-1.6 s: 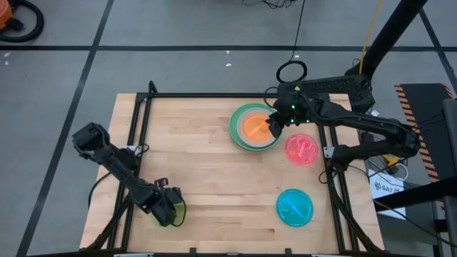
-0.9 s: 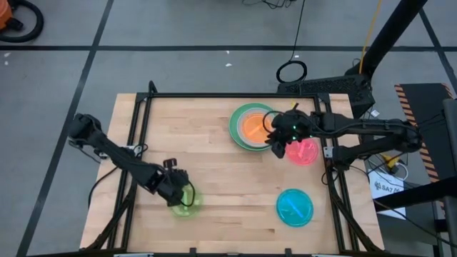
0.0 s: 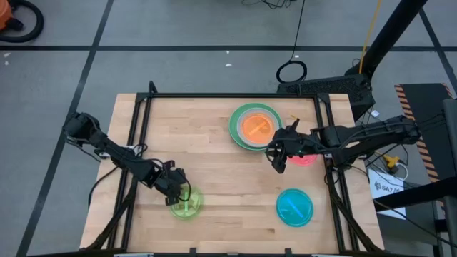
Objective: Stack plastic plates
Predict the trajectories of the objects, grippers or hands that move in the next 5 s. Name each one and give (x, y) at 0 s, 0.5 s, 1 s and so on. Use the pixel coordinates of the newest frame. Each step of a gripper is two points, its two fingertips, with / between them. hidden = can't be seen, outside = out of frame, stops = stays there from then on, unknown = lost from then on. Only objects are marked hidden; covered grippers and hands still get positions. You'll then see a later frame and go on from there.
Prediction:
translucent lime green plate: (186, 202) (193, 193) (201, 185) (210, 171) (214, 162) (214, 162) (214, 163) (214, 163) (228, 149) (256, 129) (260, 125)
robot's left gripper: (181, 182)/(181, 190) (181, 185)/(181, 185) (193, 171)/(193, 171) (198, 158)/(198, 158) (201, 152)/(201, 152) (202, 152)/(202, 153) (202, 153)/(202, 154) (202, 155)/(204, 159) (191, 138)/(196, 147) (189, 133)/(194, 141) (187, 132)/(192, 141)
robot's right gripper: (265, 152)/(268, 147) (264, 153)/(266, 148) (244, 163)/(246, 158) (226, 164)/(228, 159) (224, 155)/(227, 150) (225, 153)/(226, 152) (225, 154)/(225, 153) (225, 156)/(225, 155) (238, 144)/(239, 143) (263, 124)/(264, 123) (271, 117)/(271, 117)

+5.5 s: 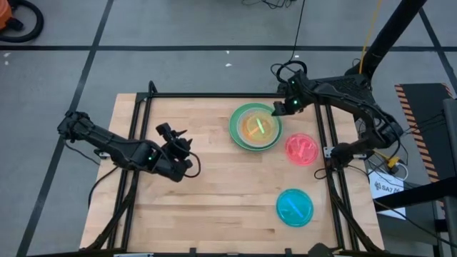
translucent pink plate: (301, 149) (301, 149) (301, 149) (301, 149) (301, 149) (302, 148) (303, 142) (289, 129) (262, 124) (257, 127) (257, 128)
robot's right gripper: (271, 114)/(275, 114) (283, 123)/(287, 122) (286, 154)/(291, 150) (289, 158)/(293, 154) (286, 158)/(288, 156) (290, 158)/(290, 157) (295, 153)/(295, 153) (286, 137)/(286, 137) (252, 134)/(252, 134) (252, 134)/(254, 130) (254, 173)/(259, 168)

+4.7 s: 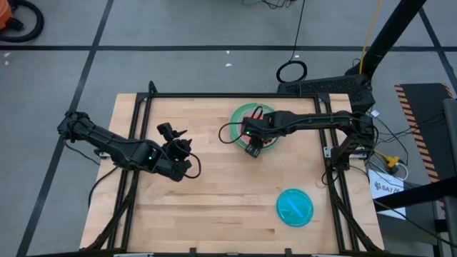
translucent blue plate: (294, 208) (294, 208) (294, 208) (294, 208) (296, 206) (290, 200) (298, 168) (270, 131) (265, 130) (260, 129) (257, 128)
robot's left gripper: (187, 130)/(192, 139) (187, 130)/(191, 139) (188, 131)/(191, 140) (188, 131)/(191, 140) (188, 131)/(191, 140) (188, 131)/(191, 140) (189, 131)/(192, 139) (189, 127)/(193, 135) (188, 125)/(192, 134) (175, 135)/(179, 144) (182, 151)/(182, 161)
robot's right gripper: (253, 142)/(257, 136) (257, 191)/(262, 187) (274, 217)/(279, 215) (278, 213)/(283, 210) (278, 211)/(279, 210) (277, 208)/(278, 208) (291, 178)/(291, 178) (271, 141)/(271, 141) (260, 139)/(260, 136) (242, 145)/(242, 138) (261, 141)/(262, 134)

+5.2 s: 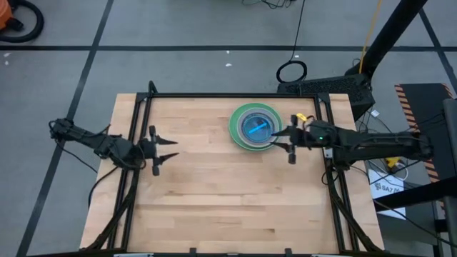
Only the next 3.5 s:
robot's left gripper: (178, 144)/(179, 154) (172, 136)/(173, 146) (180, 148)/(180, 157) stops
robot's right gripper: (270, 141)/(271, 135) (284, 146)/(284, 140) (287, 151)/(287, 145) stops

